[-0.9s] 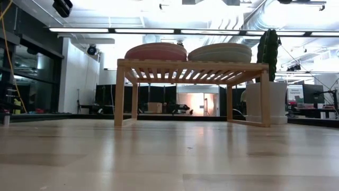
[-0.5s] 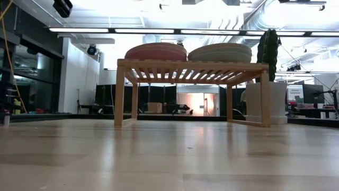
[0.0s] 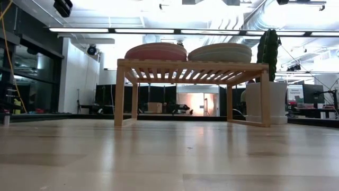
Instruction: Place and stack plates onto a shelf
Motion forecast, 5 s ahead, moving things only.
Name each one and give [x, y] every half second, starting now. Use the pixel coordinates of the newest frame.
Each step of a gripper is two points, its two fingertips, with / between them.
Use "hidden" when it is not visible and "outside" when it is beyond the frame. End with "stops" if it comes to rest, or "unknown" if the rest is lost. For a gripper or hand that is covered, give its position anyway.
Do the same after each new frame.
robot's left gripper: outside outside outside outside [73, 21]/[73, 21] [74, 28]/[74, 28] stops
robot's right gripper: outside outside outside outside outside [255, 1]/[255, 1] [258, 32]/[258, 32] [258, 61]/[258, 61] [260, 70]/[260, 70] stops

